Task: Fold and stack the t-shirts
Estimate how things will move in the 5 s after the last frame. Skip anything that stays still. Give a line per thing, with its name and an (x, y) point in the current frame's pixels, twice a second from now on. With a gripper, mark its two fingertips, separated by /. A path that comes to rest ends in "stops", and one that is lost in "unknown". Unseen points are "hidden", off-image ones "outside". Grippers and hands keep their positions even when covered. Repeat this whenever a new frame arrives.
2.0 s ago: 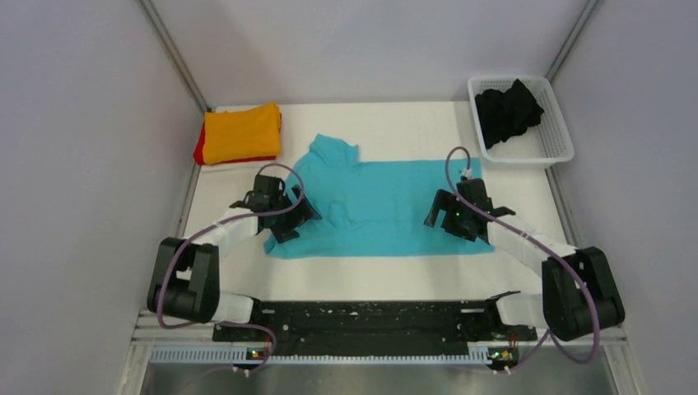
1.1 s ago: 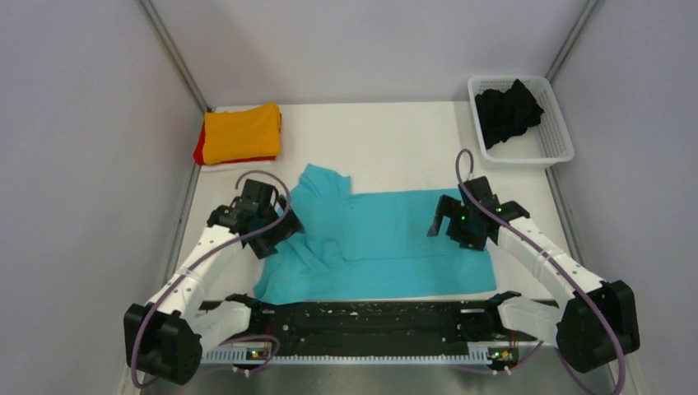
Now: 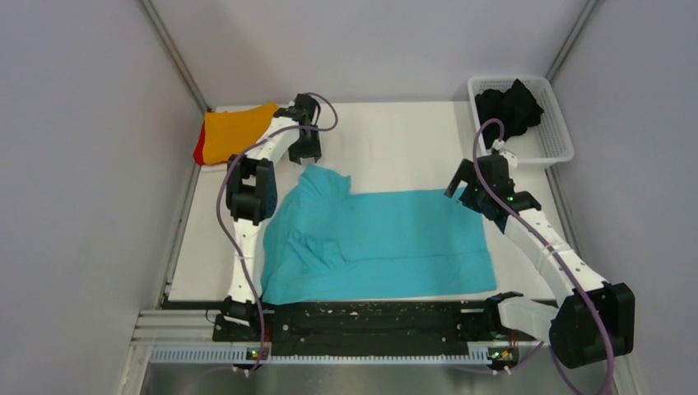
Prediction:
turquoise t-shirt: (372, 240) (372, 240) (372, 240) (372, 240) (372, 241) (372, 242) (375, 245) (377, 252) (376, 261) stops
robot's left gripper: (300, 163)/(314, 161) (308, 166)/(310, 166) (312, 169)/(312, 169) (315, 166)/(315, 166) (317, 171)/(317, 171) (314, 171)/(314, 171) (308, 185)/(308, 185) (297, 221)/(297, 221) (289, 242)/(289, 242) (279, 278)/(291, 272) (290, 253)/(315, 237)
robot's right gripper: (450, 189)/(480, 203) (450, 193)/(480, 207) (456, 189)/(485, 202) (460, 176)/(485, 187) (466, 183)/(480, 190) (473, 189)/(474, 189) (476, 191)/(476, 191) (482, 204)/(482, 204) (489, 215)/(489, 215) (482, 224)/(499, 231) (443, 212)/(474, 221)

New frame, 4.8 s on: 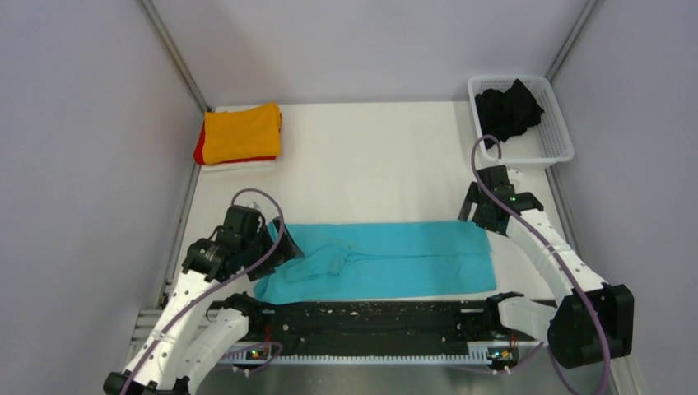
turquoise t-shirt: (376, 262) (377, 254) (385, 213) (366, 197) (364, 197) (364, 197) (364, 197) (364, 197) (364, 197) (364, 197) (365, 189)
robot's left gripper: (275, 270)/(303, 255) (308, 241)/(331, 224) (350, 142)/(368, 125) (385, 124)/(393, 106) (361, 122)/(375, 104) (329, 117)/(351, 102) (299, 257)/(324, 247) (313, 288)/(328, 281) (323, 283)/(329, 280) (328, 280)/(328, 280) (331, 269)/(331, 269)
robot's right gripper: (468, 218)/(499, 229) (418, 229)/(446, 234) (403, 234)/(430, 236) (358, 255)/(379, 249) (371, 253)/(394, 246) (384, 256)/(409, 250) (390, 280)/(411, 282) (386, 282)/(398, 285) (388, 282)/(397, 285) (392, 284)/(395, 285) (393, 278)/(393, 278)

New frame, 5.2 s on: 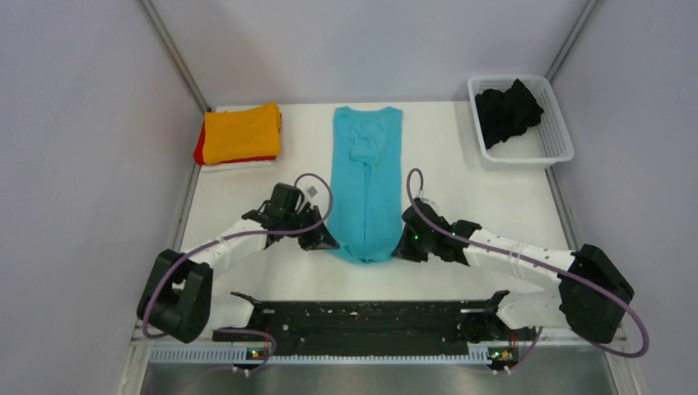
turquoise t-shirt: (365, 184) (368, 170) stops
robot's left gripper: (338, 246)/(338, 246) (344, 193)/(344, 193) (336, 168)/(336, 168) (338, 168)/(338, 168) (325, 165)/(347, 153) (315, 203)/(336, 190) (326, 211)/(335, 203) (330, 213)/(334, 209) (330, 215)/(334, 212) (332, 218)/(332, 218) (333, 220)/(333, 220)
robot's right gripper: (395, 254)/(395, 254) (400, 197)/(400, 197) (393, 175)/(393, 175) (396, 173)/(397, 173) (384, 155)/(405, 163) (393, 202)/(418, 209) (391, 204)/(414, 212) (390, 205)/(413, 213) (388, 206)/(411, 214) (387, 210)/(407, 217) (390, 213)/(403, 219)

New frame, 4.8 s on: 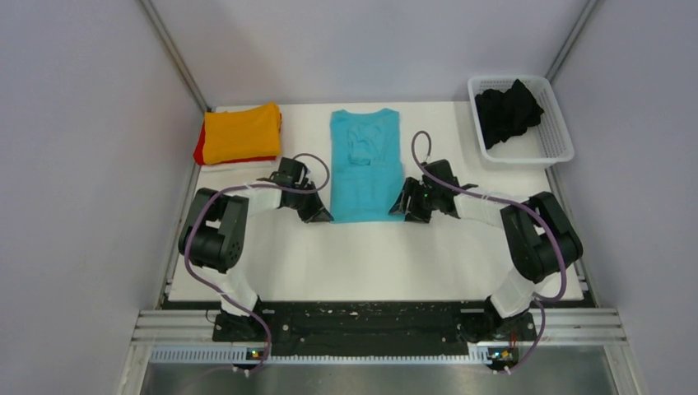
turquoise t-shirt: (366, 166) (366, 170) (364, 179) (369, 204) (370, 190) (370, 182) (367, 177) stops
robot's left gripper: (332, 220)/(332, 220) (333, 222)/(333, 222) (332, 236)/(332, 236) (331, 255)/(331, 255) (336, 193)/(336, 193) (331, 157)/(331, 157) (326, 145)/(326, 145) (317, 149)/(335, 136) (313, 163)/(334, 147) (328, 185)/(351, 174) (343, 178)/(344, 177)
robot's right gripper: (390, 213)/(403, 218) (394, 218)/(402, 221) (402, 232)/(402, 233) (410, 251)/(410, 251) (406, 193)/(406, 193) (402, 157)/(402, 157) (395, 147)/(395, 147) (381, 136)/(399, 143) (385, 149)/(407, 156) (403, 165)/(428, 170) (412, 169)/(439, 173)

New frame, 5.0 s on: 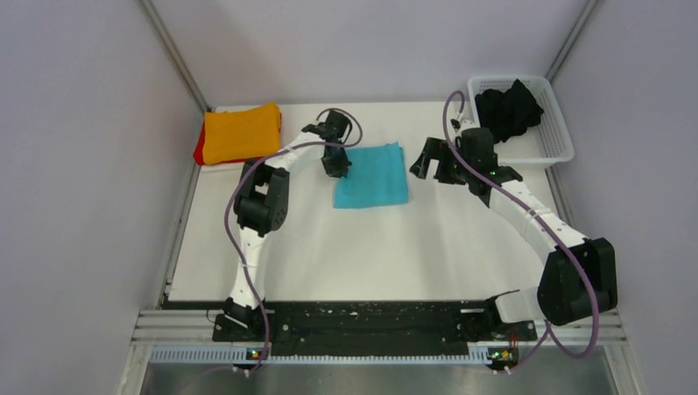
turquoise t-shirt: (372, 176) (339, 169) (304, 143) (276, 120) (266, 109) (262, 109) (254, 123) (247, 127) stops
robot's left gripper: (344, 177)/(344, 177) (313, 159)/(313, 159) (276, 120)/(276, 120) (260, 94)/(260, 94) (259, 81)/(259, 81) (246, 81)/(246, 81) (236, 102)/(236, 102) (217, 115)/(217, 115) (202, 115)/(222, 116) (208, 120)/(236, 113) (247, 191)/(274, 177)
robot's right gripper: (412, 169)/(439, 173) (420, 167)/(448, 171) (424, 166)/(453, 170) (425, 165)/(455, 169) (426, 166)/(456, 170) (427, 166)/(457, 171) (429, 166)/(459, 171) (430, 170)/(461, 175) (431, 173)/(462, 177) (432, 171)/(463, 175) (443, 194)/(473, 201)

